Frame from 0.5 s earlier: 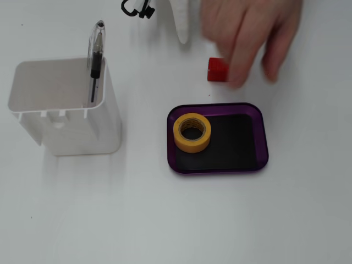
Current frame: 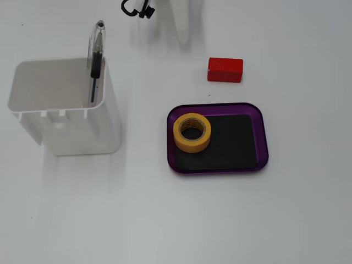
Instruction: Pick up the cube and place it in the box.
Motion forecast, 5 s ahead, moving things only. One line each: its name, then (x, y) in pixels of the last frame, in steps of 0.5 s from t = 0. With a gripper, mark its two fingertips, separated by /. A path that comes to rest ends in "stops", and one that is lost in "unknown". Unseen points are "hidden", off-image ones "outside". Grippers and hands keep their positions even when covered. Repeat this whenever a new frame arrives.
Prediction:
red block: (225, 70) (225, 70) (225, 70) (225, 70) (225, 70) (225, 71) (230, 66) (248, 90) (252, 116) (241, 130) (239, 133)
white robot gripper: (183, 43)/(183, 40) (184, 40)/(184, 37) (185, 37)/(185, 34) (186, 34)/(186, 31) (227, 64)/(223, 46) (227, 88)/(225, 61) (231, 84)/(229, 62) (250, 106)/(246, 87) (253, 130)/(250, 111) (241, 143)/(239, 124) (223, 119)/(222, 105)

